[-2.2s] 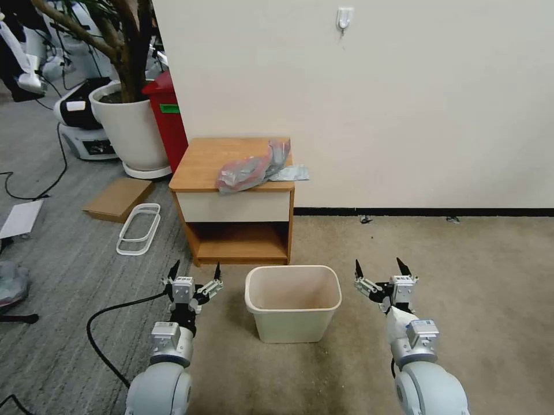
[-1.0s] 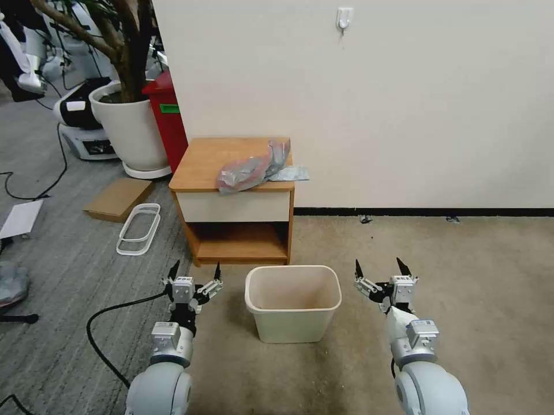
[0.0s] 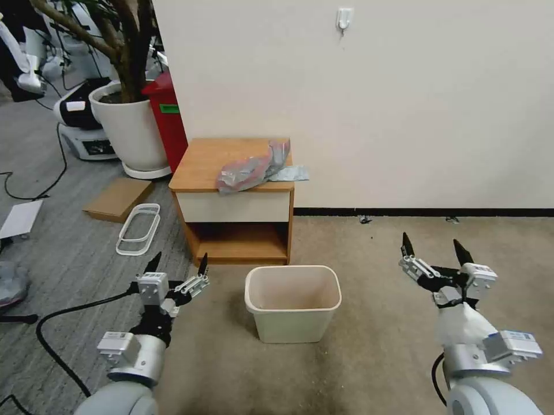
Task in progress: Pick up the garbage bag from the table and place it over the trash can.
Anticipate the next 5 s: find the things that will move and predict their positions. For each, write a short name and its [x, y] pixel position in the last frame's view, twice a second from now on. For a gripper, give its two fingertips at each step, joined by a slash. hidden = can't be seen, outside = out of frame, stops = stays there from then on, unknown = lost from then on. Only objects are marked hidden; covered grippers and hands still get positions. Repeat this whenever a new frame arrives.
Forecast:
gray garbage bag with pink edge: [259, 169] [259, 169] [259, 169] [259, 169] [259, 169] [259, 169] [262, 169] [261, 192] [258, 223] [252, 262] [249, 293]
robot's left gripper: [162, 256]/[206, 256] [161, 260]/[205, 261] [157, 269]/[200, 267] [142, 275]/[188, 272] [125, 282]/[173, 276] [115, 284]/[165, 278] [112, 285]/[162, 279] [116, 287]/[165, 281] [129, 282]/[176, 276] [133, 280]/[179, 275] [139, 275]/[184, 272]
robot's right gripper: [453, 243]/[404, 236] [420, 236]/[381, 226] [346, 213]/[339, 185] [306, 188]/[305, 158] [300, 186]/[297, 159] [295, 180]/[293, 164] [298, 169]/[297, 168] [307, 175]/[307, 175] [288, 234]/[288, 234] [280, 271]/[280, 270] [293, 280]/[292, 279]

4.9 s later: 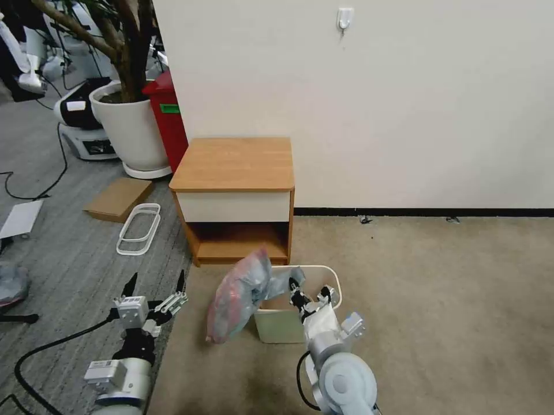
gray garbage bag with pink edge: [248, 293] [257, 292] [266, 292] [269, 291] [267, 291] [264, 290] [265, 290] [268, 290] stops
robot's left gripper: [137, 276]/[183, 272] [141, 275]/[185, 272] [166, 262]/[208, 262] [240, 251]/[269, 250] [256, 280]/[288, 270] [229, 292]/[263, 284] [227, 295]/[253, 289] [233, 297]/[252, 293] [237, 299]/[256, 296] [241, 300]/[259, 297] [247, 301]/[255, 300]
robot's right gripper: [291, 280]/[291, 280] [314, 280]/[301, 272] [355, 265]/[328, 248] [358, 267]/[331, 250] [361, 272]/[335, 255] [357, 277]/[331, 260] [359, 278]/[333, 261] [359, 277]/[334, 261] [360, 278]/[336, 262] [360, 278]/[337, 263] [363, 279]/[341, 264]

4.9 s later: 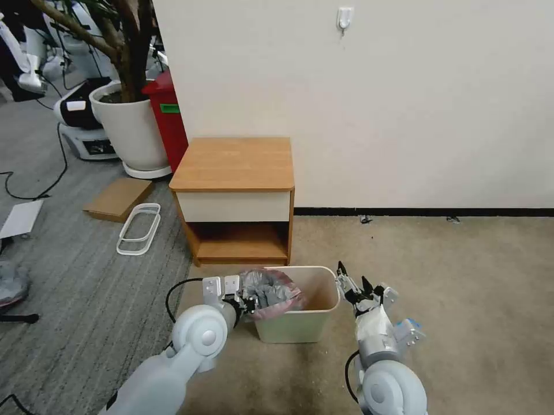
gray garbage bag with pink edge: [270, 293] [267, 297] [262, 283] [262, 278] [261, 277] [261, 276] [262, 276] [264, 275] stops
cream plastic trash can: [291, 303] [290, 309] [284, 287] [284, 282] [283, 281] stops
robot's left gripper: [245, 300]/[257, 298] [249, 298]/[251, 298] [245, 275]/[247, 275] [245, 266]/[247, 266] [243, 265]/[245, 266] [244, 265]/[246, 266] [244, 263]/[247, 264] [247, 259]/[249, 260] stops
robot's right gripper: [363, 279]/[341, 264] [365, 273]/[342, 259] [324, 275]/[300, 263] [306, 284]/[281, 277] [301, 283]/[273, 275] [295, 285]/[268, 276] [296, 293]/[266, 285] [296, 291]/[268, 277] [299, 292]/[271, 278] [295, 296]/[269, 283] [285, 289]/[275, 283]

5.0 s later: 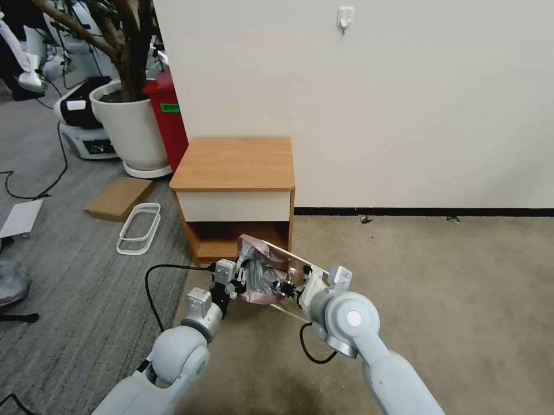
gray garbage bag with pink edge: [263, 271] [261, 268] [258, 264] [259, 263] [260, 262] [260, 261] [261, 261] [261, 261] [260, 260] [259, 257] [259, 254]
cream plastic trash can: [283, 278] [280, 274] [278, 271] [279, 270] [280, 269] [279, 268] [279, 268] [278, 269] [275, 267] [271, 263] [268, 259]
robot's left gripper: [247, 256]/[249, 256] [242, 252]/[245, 252] [242, 246]/[245, 247] [244, 245]/[247, 246] [244, 244]/[247, 244] [245, 243]/[247, 244] [245, 243]/[247, 244] [244, 244]/[247, 245] [236, 250]/[239, 250] [234, 254]/[236, 255] [230, 245]/[232, 245]
robot's right gripper: [285, 289]/[275, 283] [291, 279]/[289, 278] [295, 288]/[278, 276] [290, 291]/[267, 269] [278, 285]/[259, 262] [271, 280]/[257, 261] [273, 272]/[268, 265] [275, 266]/[275, 266] [277, 257]/[277, 257] [286, 243]/[284, 242] [300, 242]/[299, 241]

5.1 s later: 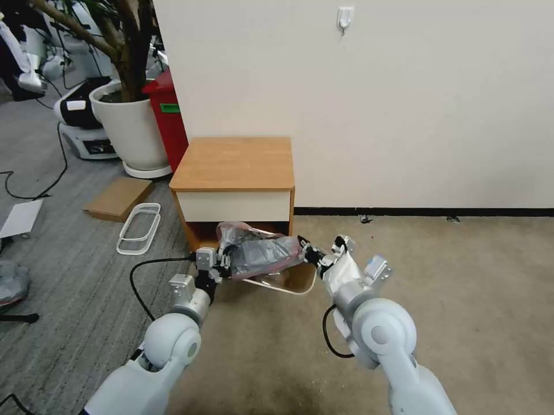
cream plastic trash can: [267, 259] [264, 256] [266, 256] [266, 255] [266, 255] [268, 257] [273, 259] [276, 263] stops
robot's left gripper: [228, 245]/[231, 245] [225, 241]/[227, 241] [227, 237]/[229, 238] [226, 236]/[229, 237] [226, 236]/[229, 236] [229, 237]/[232, 237] [234, 238]/[236, 239] [237, 241]/[239, 241] [240, 242]/[242, 243] [241, 243]/[244, 244] [237, 243]/[239, 243]
robot's right gripper: [301, 239]/[300, 238] [303, 239]/[297, 234] [314, 249]/[295, 234] [308, 250]/[289, 233] [307, 256]/[288, 238] [302, 257]/[282, 240] [301, 262]/[280, 246] [297, 263]/[280, 251] [293, 259]/[288, 256] [293, 255]/[292, 255] [282, 246]/[281, 245]

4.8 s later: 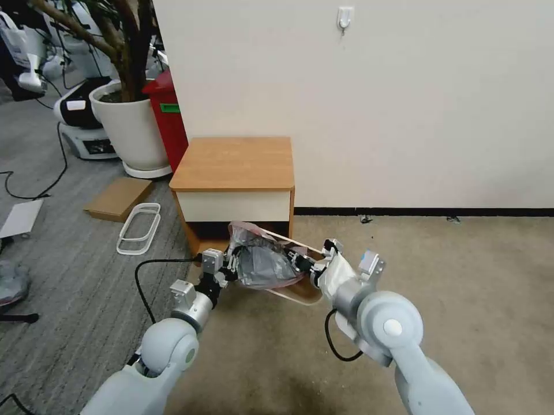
gray garbage bag with pink edge: [266, 259] [264, 249] [270, 241] [270, 240] [269, 239] [270, 235] [266, 246] [268, 255] [269, 261] [268, 266] [267, 270]
cream plastic trash can: [276, 264] [274, 263] [275, 254] [274, 250] [272, 246] [267, 239] [264, 245] [267, 256] [270, 266] [267, 270] [267, 273]
robot's left gripper: [239, 242]/[242, 243] [236, 245]/[238, 246] [235, 240]/[238, 240] [229, 238]/[231, 238] [229, 240]/[231, 240] [224, 235]/[226, 234] [222, 237]/[224, 236] [223, 246]/[225, 245] [229, 262]/[231, 261] [226, 266]/[228, 265] [226, 270]/[228, 268]
robot's right gripper: [287, 251]/[286, 251] [280, 230]/[280, 230] [306, 225]/[306, 225] [315, 220]/[315, 220] [327, 216]/[327, 216] [333, 228]/[333, 228] [312, 261]/[312, 261] [320, 266]/[320, 266] [315, 265]/[314, 264] [321, 276]/[319, 276] [335, 282]/[318, 279]

